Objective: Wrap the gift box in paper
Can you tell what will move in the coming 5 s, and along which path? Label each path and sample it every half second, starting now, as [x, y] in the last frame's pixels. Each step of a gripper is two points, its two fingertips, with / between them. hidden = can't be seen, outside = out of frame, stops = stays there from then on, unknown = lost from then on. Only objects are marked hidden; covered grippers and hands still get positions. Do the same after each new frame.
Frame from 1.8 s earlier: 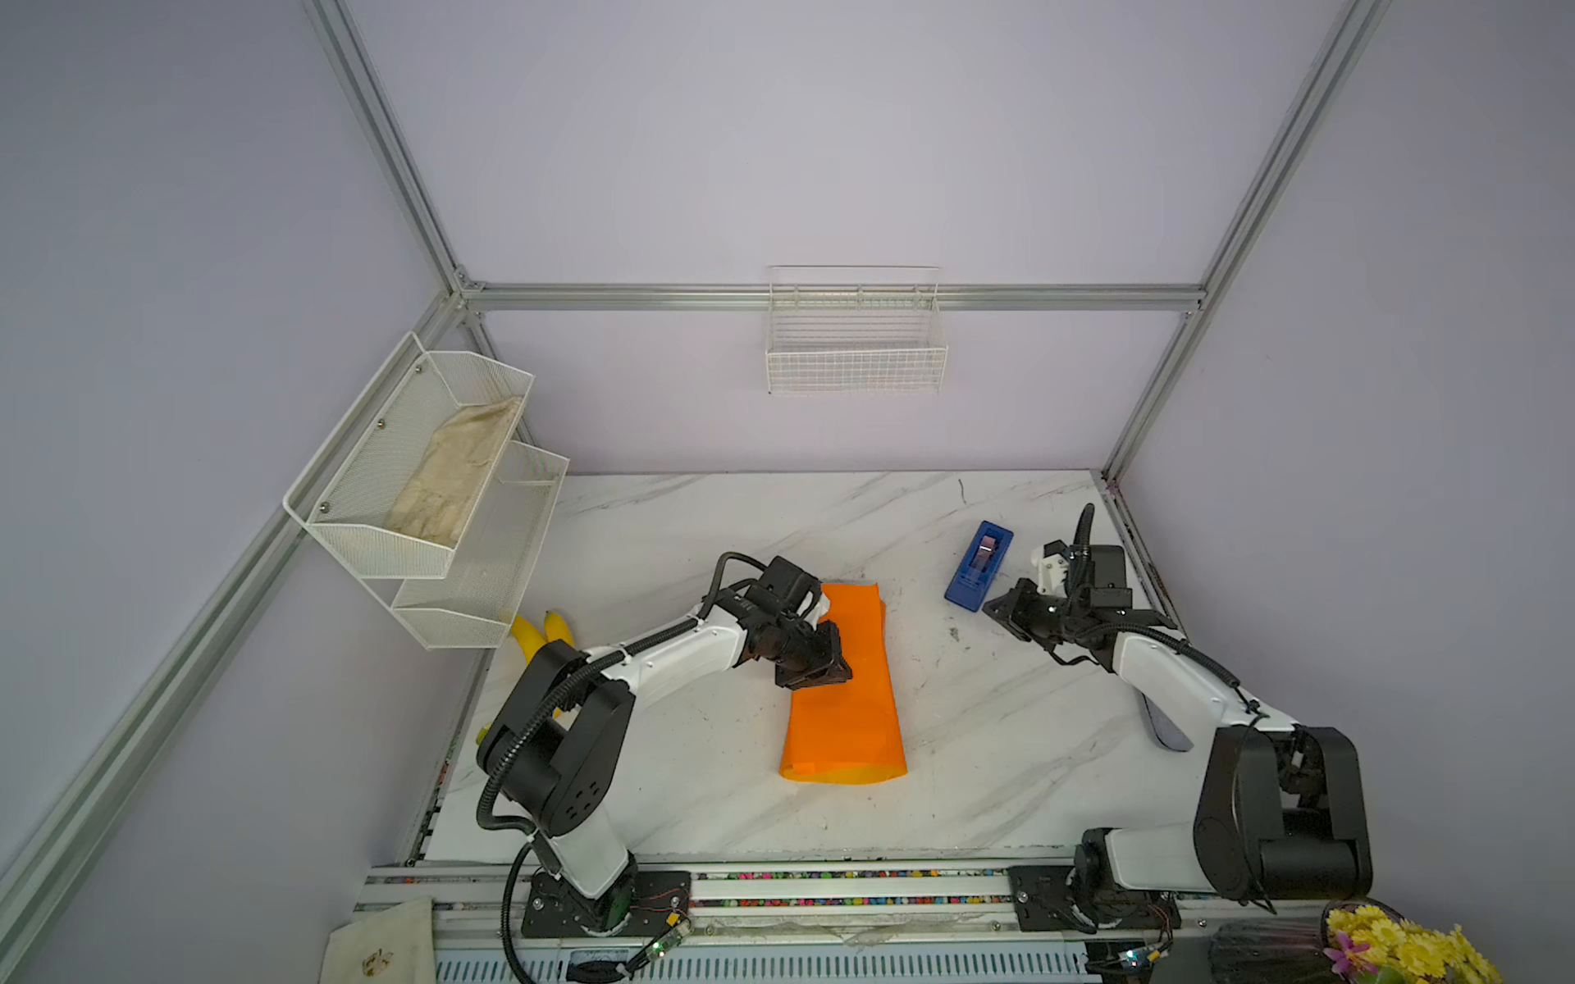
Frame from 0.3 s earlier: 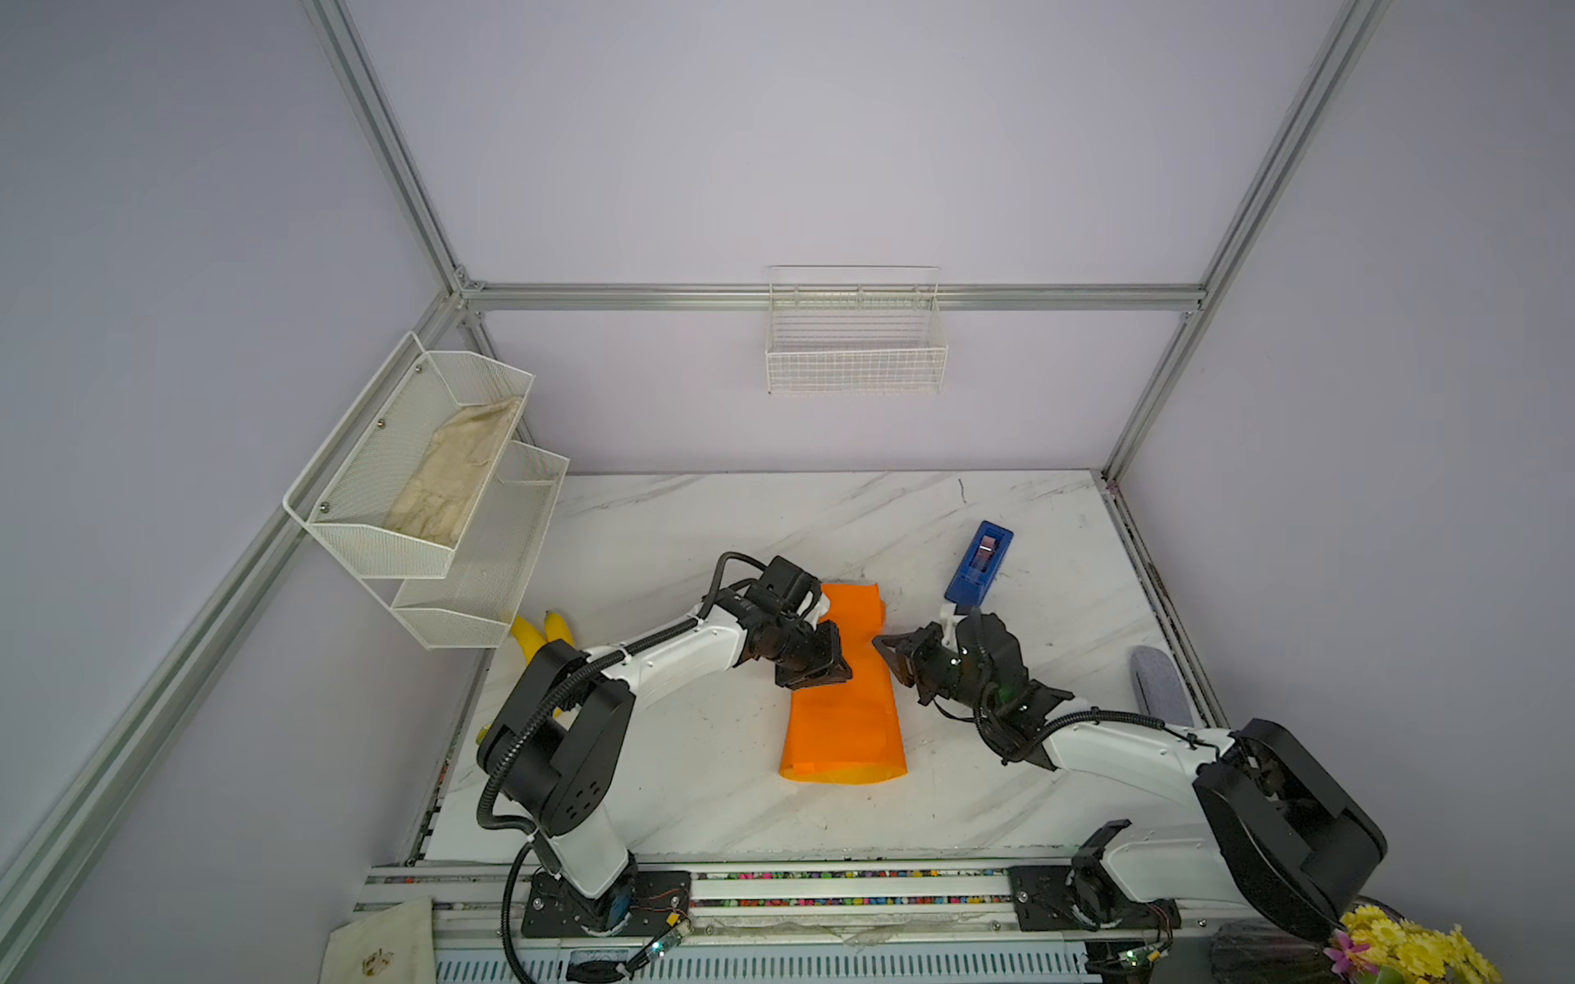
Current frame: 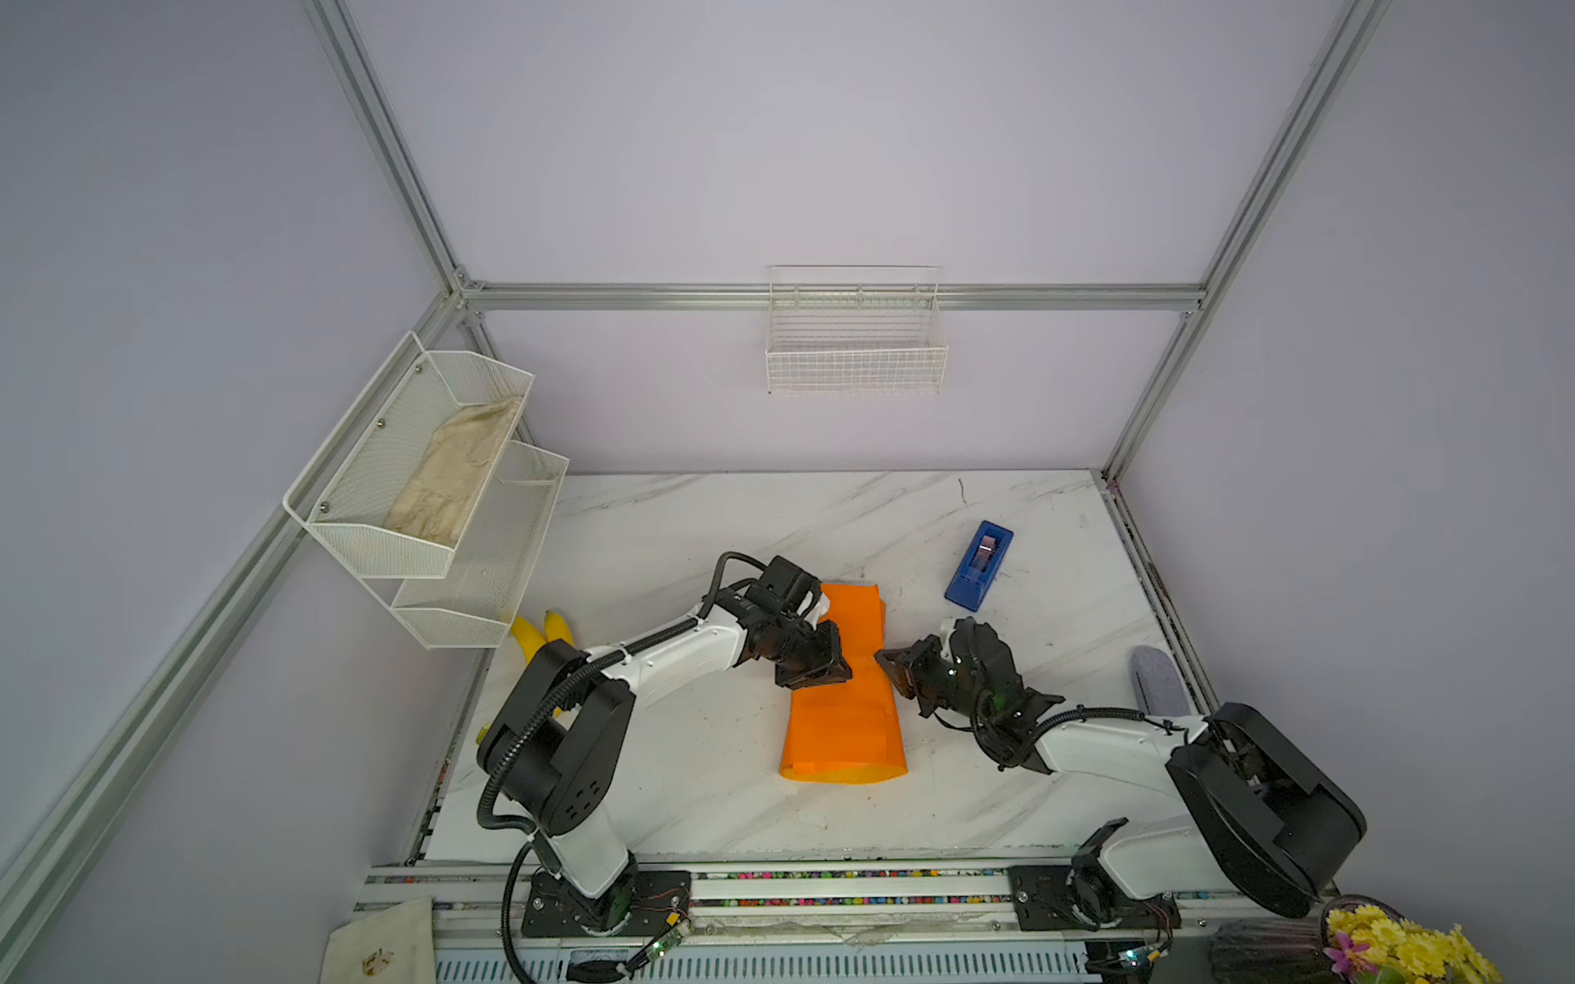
robot's right gripper: [878, 656]/[878, 656] [878, 657]/[878, 657] [878, 657]/[878, 657] [878, 657]/[878, 657] [879, 658]/[879, 658] [904, 636]/[910, 647] [868, 648]/[869, 650] [910, 648]/[911, 649] [905, 638]/[906, 639] [886, 665]/[886, 665] [905, 650]/[905, 651]

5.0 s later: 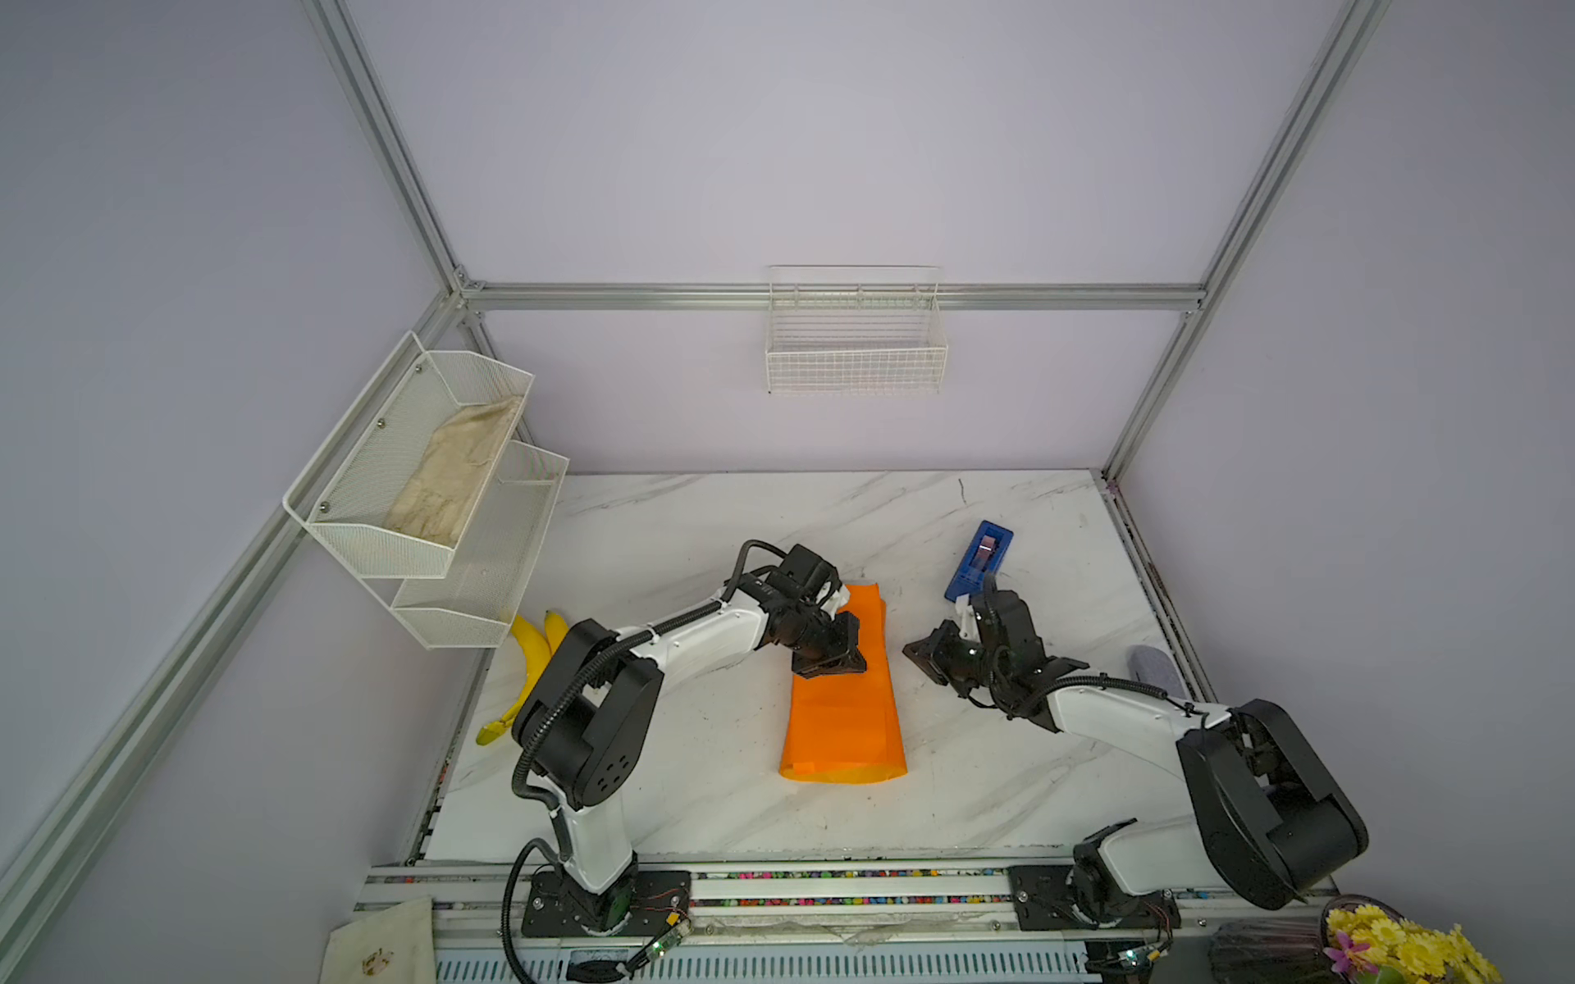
gift box in orange paper: [844, 681] [844, 681] [844, 681] [844, 681] [844, 681] [844, 681] [841, 681] [835, 681] [831, 672] [827, 658] [825, 639]
robot's left gripper: [862, 673]/[863, 672] [862, 673]/[863, 673] [862, 673]/[862, 673] [862, 673]/[862, 673] [862, 673]/[862, 673] [862, 673]/[862, 673] [859, 671]/[864, 669] [804, 655]/[834, 647] [779, 681]/[812, 668] [785, 649]/[816, 640] [780, 622]/[816, 615]
robot's right gripper: [905, 650]/[905, 651] [880, 661]/[880, 661] [895, 657]/[895, 657] [883, 647]/[884, 647] [879, 639]/[893, 652] [879, 648]/[883, 652] [881, 638]/[892, 646] [865, 657]/[886, 671] [855, 670]/[877, 687] [840, 638]/[858, 653] [848, 611]/[875, 626]

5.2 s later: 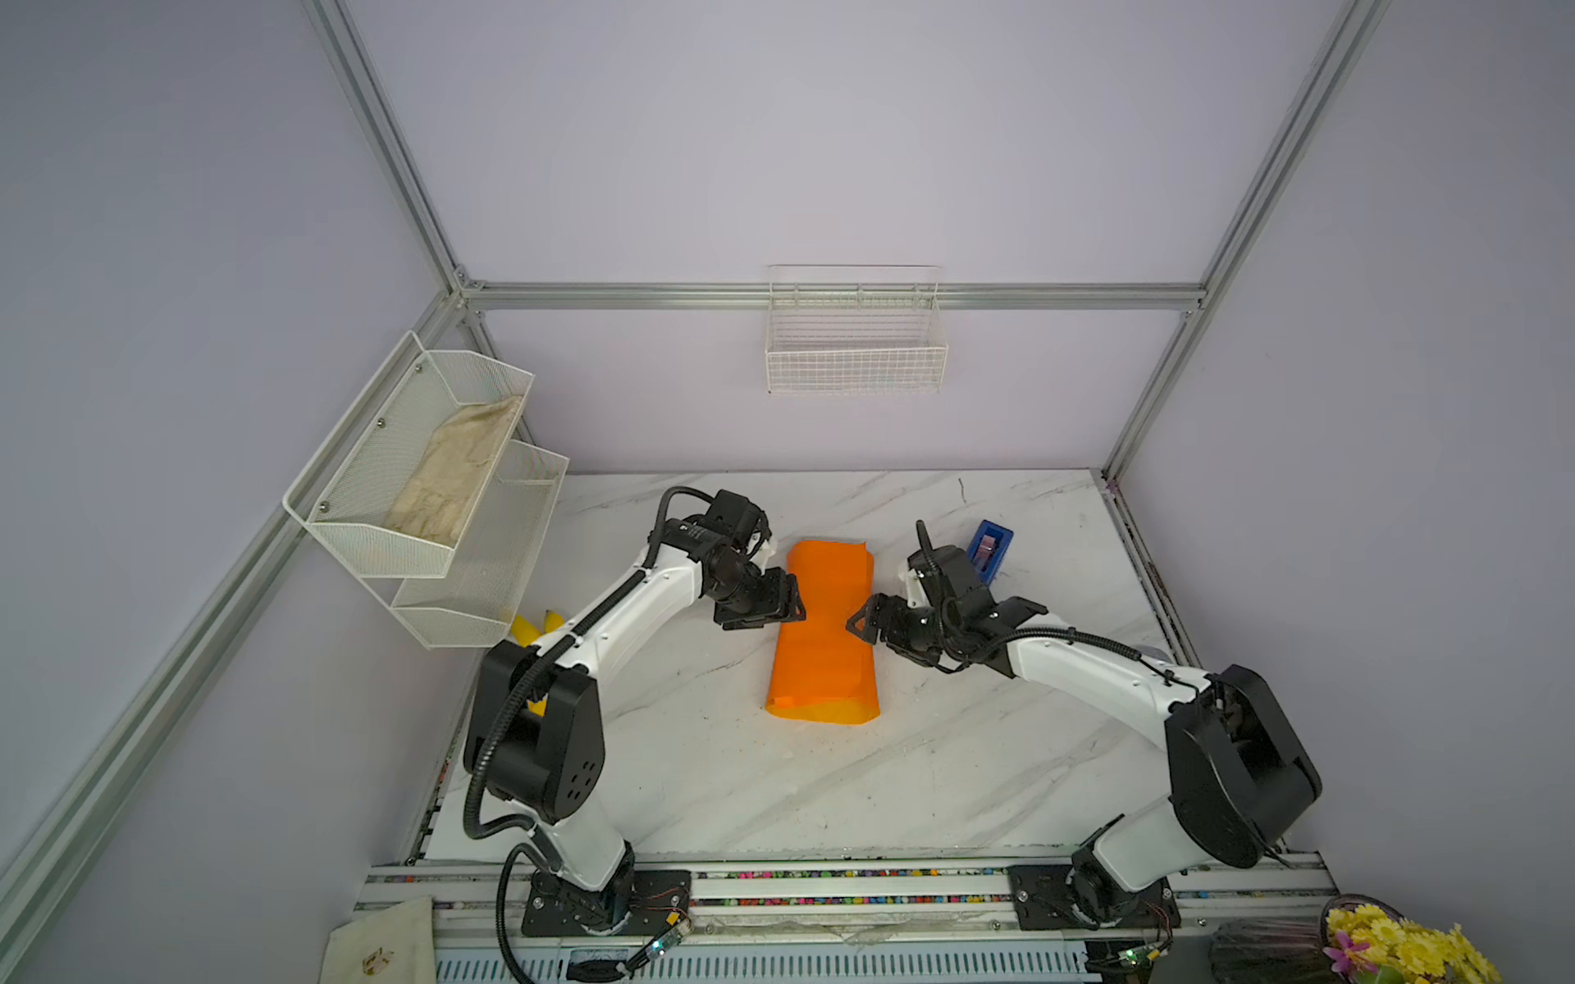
robot's left gripper: [767, 624]/[805, 617] [750, 672]/[789, 665] [760, 670]/[794, 666] [770, 682]/[792, 681] [782, 685]/[793, 683] [786, 685]/[801, 683] [775, 674]/[797, 672] [771, 668]/[793, 665] [783, 653]/[792, 652] [790, 668]/[791, 668] [789, 678]/[792, 677]
robot's right gripper: [847, 627]/[884, 644] [851, 672]/[891, 685] [860, 673]/[895, 684] [860, 672]/[893, 683] [854, 669]/[879, 678] [855, 665]/[867, 669] [865, 664]/[867, 664] [866, 664]/[866, 664] [866, 664]/[866, 664] [868, 660]/[868, 660] [867, 655]/[890, 659]

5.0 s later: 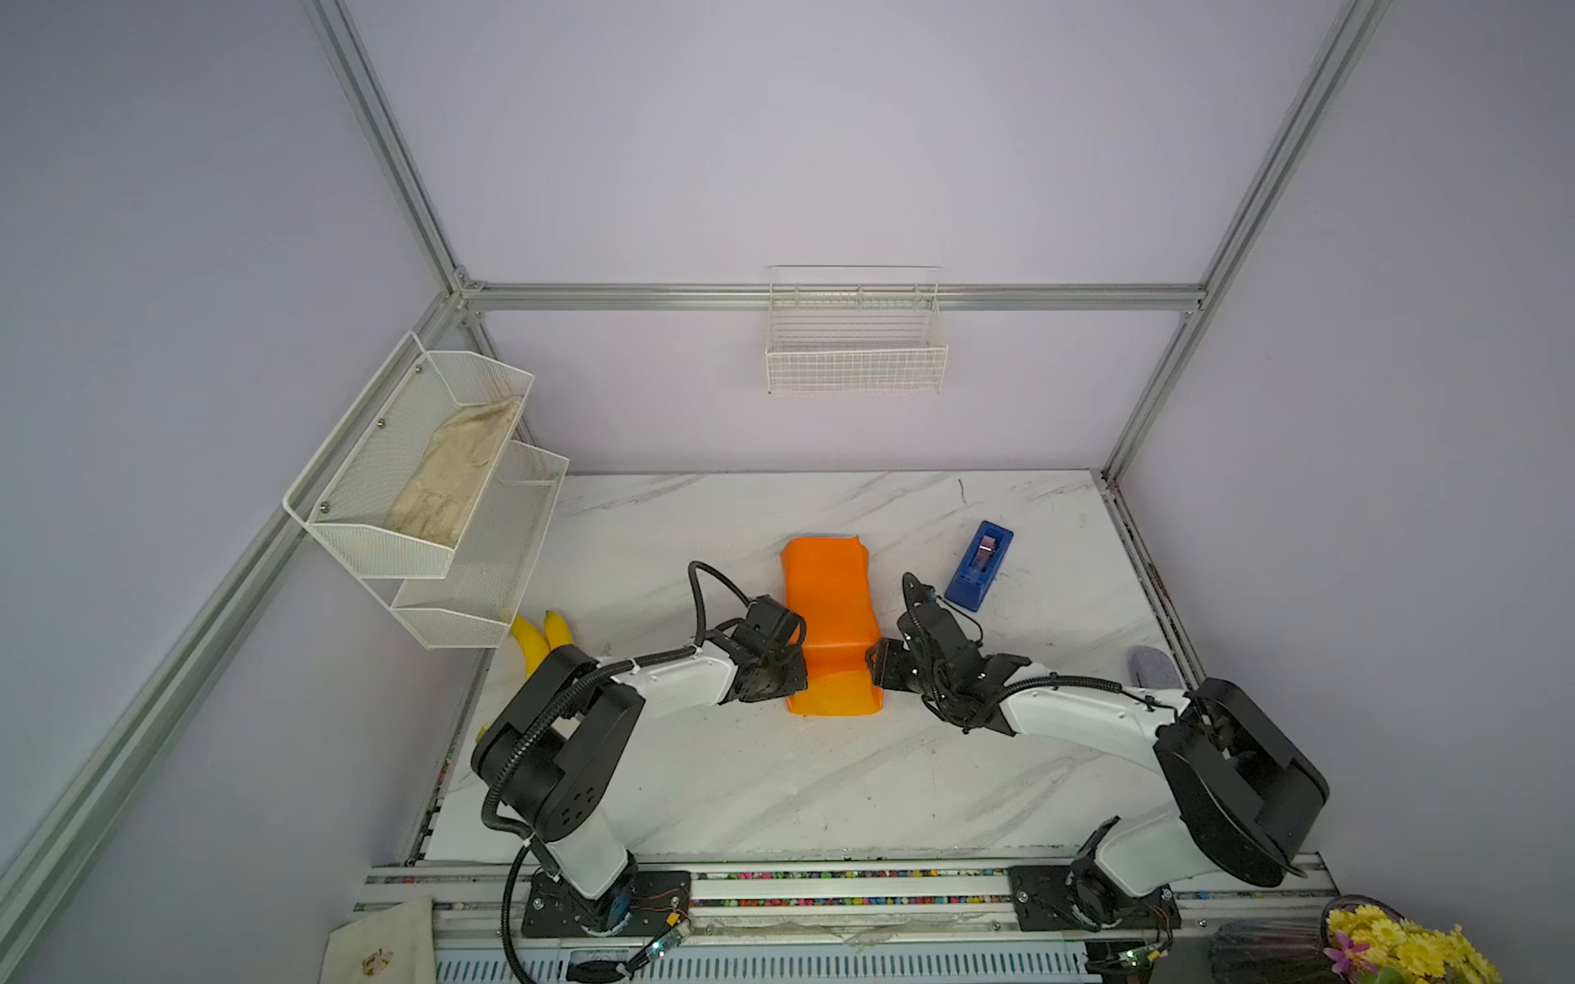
robot's left gripper: [789, 678]/[792, 678] [774, 681]/[795, 679] [771, 676]/[795, 676] [775, 683]/[790, 683] [778, 683]/[783, 683] [777, 683]/[784, 683] [777, 683]/[784, 683] [770, 679]/[791, 680] [777, 646]/[802, 647] [775, 652]/[800, 652] [783, 659]/[798, 659]
robot's right gripper: [867, 655]/[890, 658] [860, 661]/[879, 664] [865, 676]/[890, 677] [860, 662]/[889, 664] [854, 661]/[878, 663] [857, 674]/[885, 676] [838, 624]/[846, 625] [842, 643]/[847, 644] stops

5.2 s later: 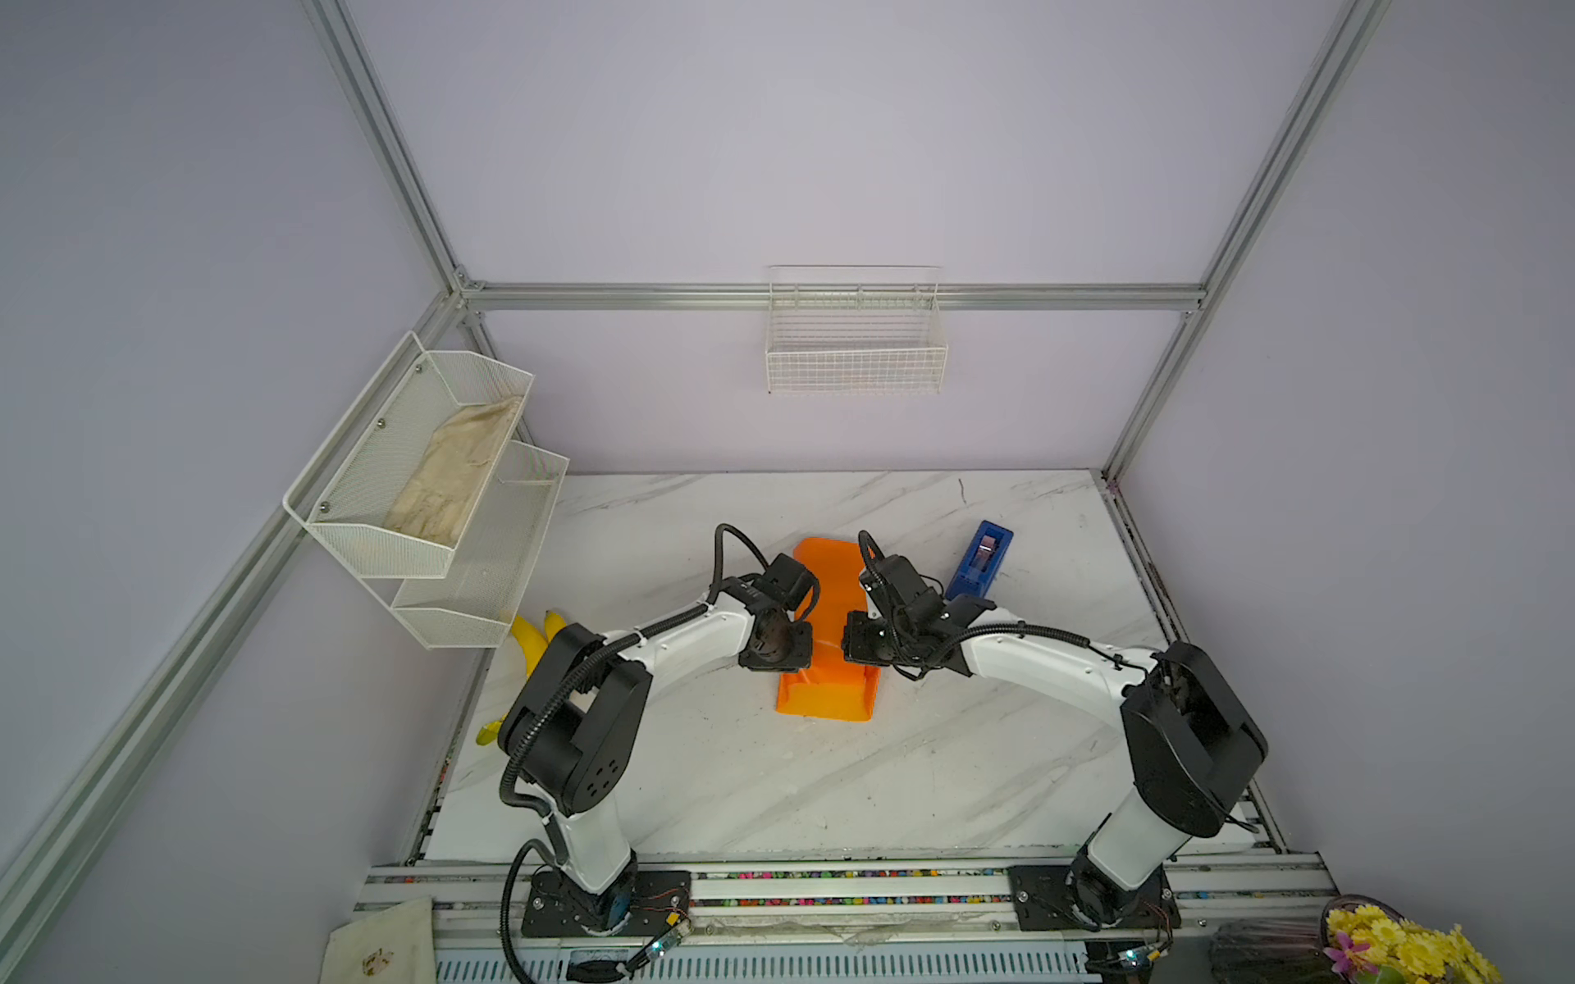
robot's left gripper: [786, 660]/[795, 660] [790, 663]/[791, 663] [789, 663]/[792, 663] [778, 666]/[796, 666] [782, 671]/[786, 671] [784, 671]/[785, 671] [780, 682]/[791, 682] [784, 691]/[787, 691] stops
robot's right gripper: [844, 643]/[849, 644] [854, 642]/[870, 644] [851, 675]/[882, 682] [851, 668]/[869, 672] [853, 664]/[871, 668] [863, 666]/[864, 666] [868, 675]/[882, 678] [871, 681]/[886, 685] [854, 626]/[879, 616] [837, 649]/[849, 615] [832, 651]/[840, 616]

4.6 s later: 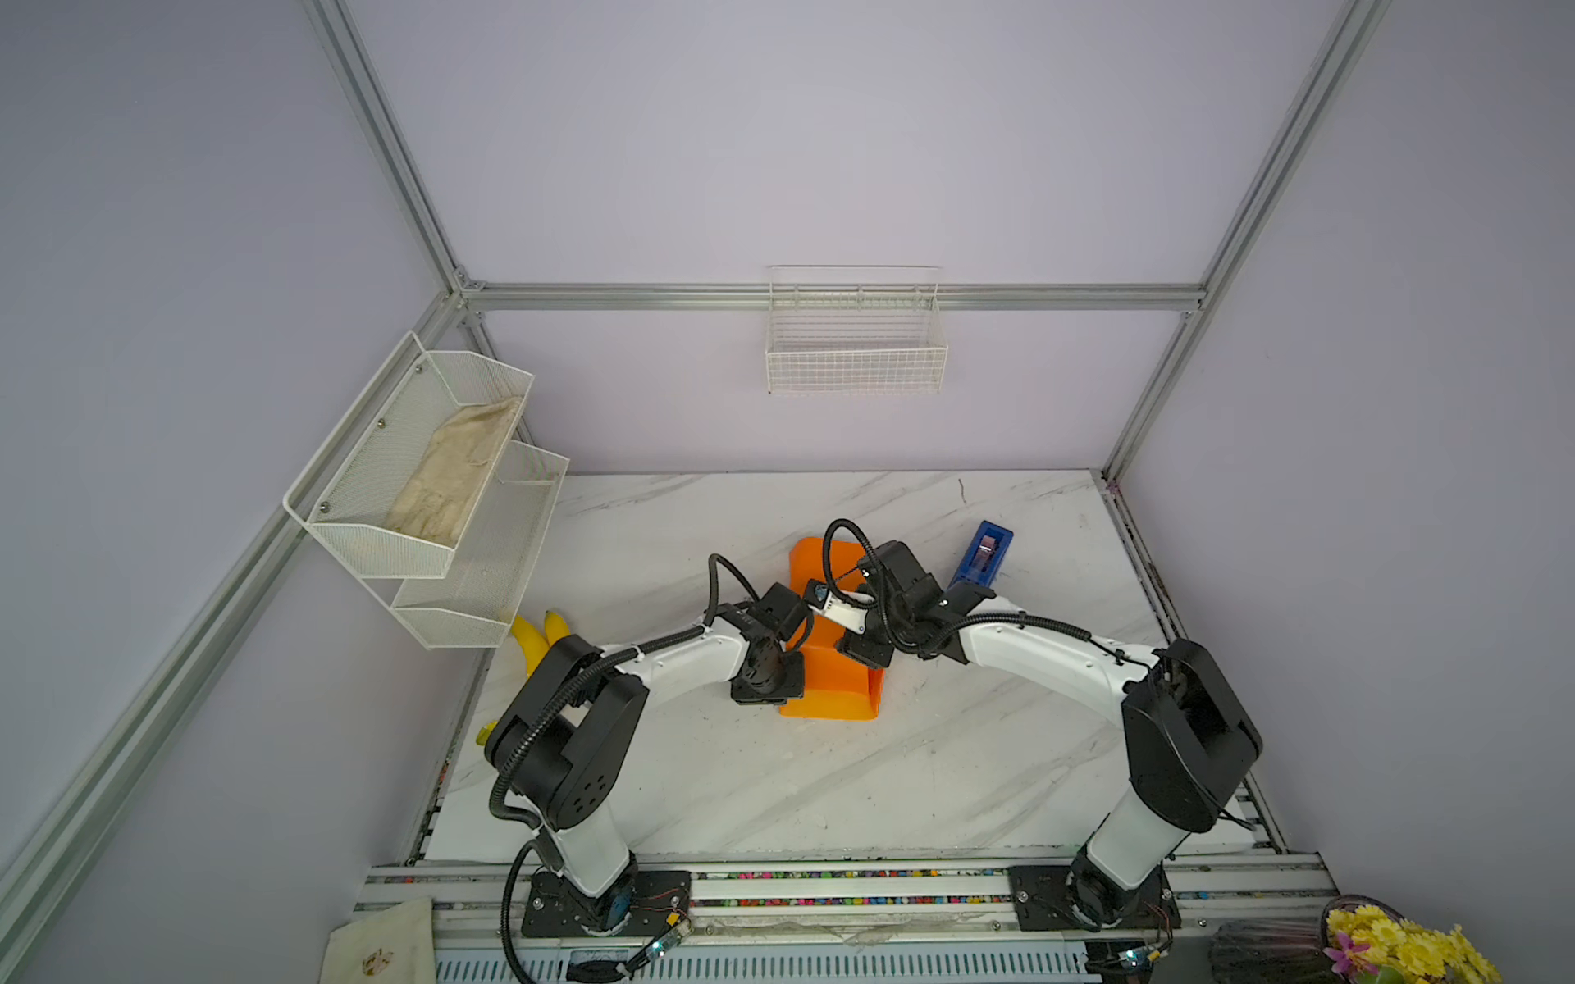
robot's left gripper: [782, 694]/[783, 694] [777, 697]/[778, 697] [776, 690]/[778, 689] [761, 679]/[783, 677] [743, 666]/[764, 660] [755, 680]/[762, 677] [775, 678]/[779, 677] [787, 676]/[789, 675] [803, 679]/[804, 678] stops
robot's right gripper: [835, 648]/[846, 613] [831, 652]/[839, 617] [828, 672]/[831, 628] [820, 637]/[831, 598] [809, 667]/[816, 623] [815, 664]/[820, 625] [815, 664]/[820, 625] [815, 663]/[820, 625] [815, 663]/[820, 626] [815, 663]/[822, 626] [834, 654]/[848, 625]

